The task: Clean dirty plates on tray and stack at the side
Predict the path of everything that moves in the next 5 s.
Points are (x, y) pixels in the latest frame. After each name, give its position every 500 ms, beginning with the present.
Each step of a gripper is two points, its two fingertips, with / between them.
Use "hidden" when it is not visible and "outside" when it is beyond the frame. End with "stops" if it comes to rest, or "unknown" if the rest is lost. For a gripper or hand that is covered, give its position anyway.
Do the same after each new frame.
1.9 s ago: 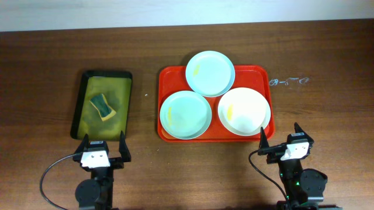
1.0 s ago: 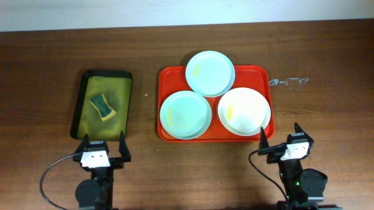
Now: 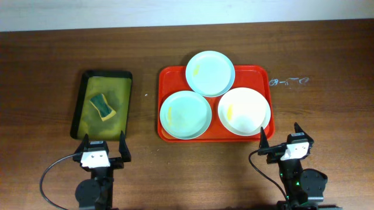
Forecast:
green and yellow sponge: (103, 107) (103, 107) (103, 107) (103, 107) (103, 107) (103, 107) (103, 107) (103, 107) (101, 110) (111, 102) (151, 88)
robot's left gripper: (88, 135)/(121, 132) (88, 135)/(121, 132) (88, 135)/(121, 132) (119, 130)/(147, 139) (110, 117)/(142, 129) (83, 100)/(108, 85) (83, 107)/(103, 93) (89, 115)/(107, 102) (98, 112)/(98, 112) (100, 109)/(100, 109) (172, 97)/(172, 97)

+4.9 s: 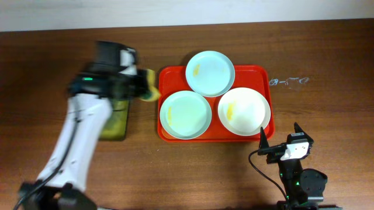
green and yellow sponge: (149, 86) (161, 95) (173, 104) (182, 111) stops
robot's left gripper: (148, 84)/(148, 84) (175, 110)/(196, 109) (106, 110)/(140, 99) (105, 113)/(139, 103) (105, 113)/(139, 103) (106, 111)/(140, 100) (115, 110)/(147, 100) (139, 109)/(157, 104) (173, 106)/(187, 104) (180, 108)/(192, 107) (183, 112)/(183, 112)
robot's right gripper: (262, 127)/(294, 123) (262, 127)/(294, 123) (262, 127)/(294, 123) (240, 145)/(261, 123) (259, 94)/(289, 84) (203, 99)/(216, 99) (205, 105)/(214, 103) (210, 111)/(212, 111) stops

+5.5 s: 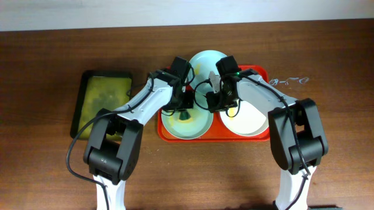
green and yellow sponge: (184, 110) (173, 115) (171, 118) (162, 102) (134, 105) (109, 110) stops
pale green plate: (187, 115) (185, 115) (185, 116) (185, 116) (186, 116) (192, 112) (198, 95) (202, 90) (215, 85) (257, 85) (295, 86)
robot's left gripper: (185, 107)/(185, 107) (163, 115)/(163, 115) (179, 112)/(179, 112) (161, 101)/(161, 101) (105, 99)/(105, 99) (85, 105)/(111, 89) stops
robot's right gripper: (210, 109)/(210, 109) (208, 110)/(208, 110) (208, 110)/(208, 110) (208, 110)/(208, 110) (208, 109)/(208, 109) (214, 107)/(214, 107) (207, 75)/(207, 75) (202, 70)/(202, 70) (222, 77)/(222, 76) (319, 79)/(319, 79) (319, 89)/(330, 96)

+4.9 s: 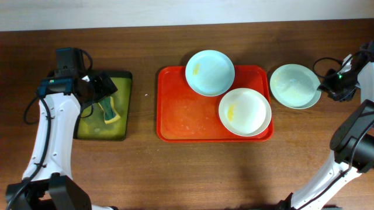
light blue plate: (210, 73) (210, 73) (207, 76) (201, 85) (185, 110) (190, 107) (188, 102) (185, 99) stops
robot's left gripper: (85, 104)/(110, 87) (85, 104)/(110, 87) (85, 104)/(110, 87) (85, 104)/(110, 87) (85, 104)/(110, 87) (85, 104)/(110, 87) (85, 104)/(110, 87) (84, 100)/(110, 83) (98, 111)/(111, 103) (108, 113)/(108, 113) (104, 105)/(104, 105)
robot's right gripper: (320, 90)/(330, 95) (242, 52)/(255, 52) (231, 73)/(238, 71) (225, 83)/(225, 83) (203, 109)/(203, 109) (216, 102)/(217, 102) (210, 97)/(210, 97) (209, 98)/(209, 98) stops

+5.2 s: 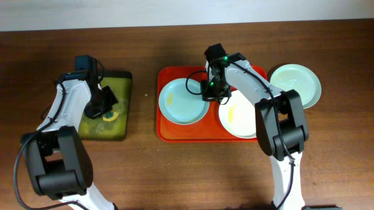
green and yellow sponge: (108, 110) (154, 101) (179, 101) (180, 97) (184, 96) (172, 88) (140, 84) (109, 112) (106, 113) stops
light blue plate: (184, 101) (188, 102) (189, 102) (189, 102) (189, 102) (188, 103) (186, 103) (186, 102) (189, 100) (205, 95) (207, 94)
robot's left gripper: (108, 110)/(108, 110) (158, 91)/(158, 91) (187, 99)/(187, 99) (169, 100)/(169, 100) (187, 95)/(187, 95) (165, 99)/(165, 99) (125, 79)/(125, 79) (105, 108)/(110, 105) (90, 109)/(114, 93) stops
robot's right gripper: (208, 101)/(208, 101) (208, 102)/(208, 102) (213, 100)/(213, 100) (212, 100)/(212, 100) (212, 100)/(212, 100) (209, 100)/(209, 100) (210, 100)/(210, 100) (210, 99)/(210, 99) (207, 100)/(207, 100) (221, 80)/(221, 80) (211, 67)/(211, 67)

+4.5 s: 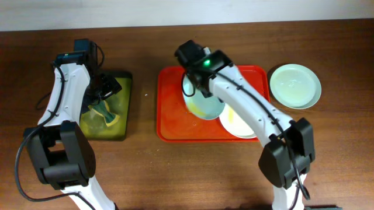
light blue plate: (205, 95) (207, 94) (209, 93) (266, 71) (285, 75) (296, 86) stops
robot's right gripper: (221, 80)/(221, 80) (211, 67)/(211, 67) (214, 74)/(214, 73) (284, 69)/(284, 69) (325, 83)/(325, 84) (302, 78)/(315, 87) (249, 102)/(267, 98) (254, 113)/(268, 109) (248, 107)/(260, 106) (265, 110)/(277, 111) (260, 115)/(271, 116)

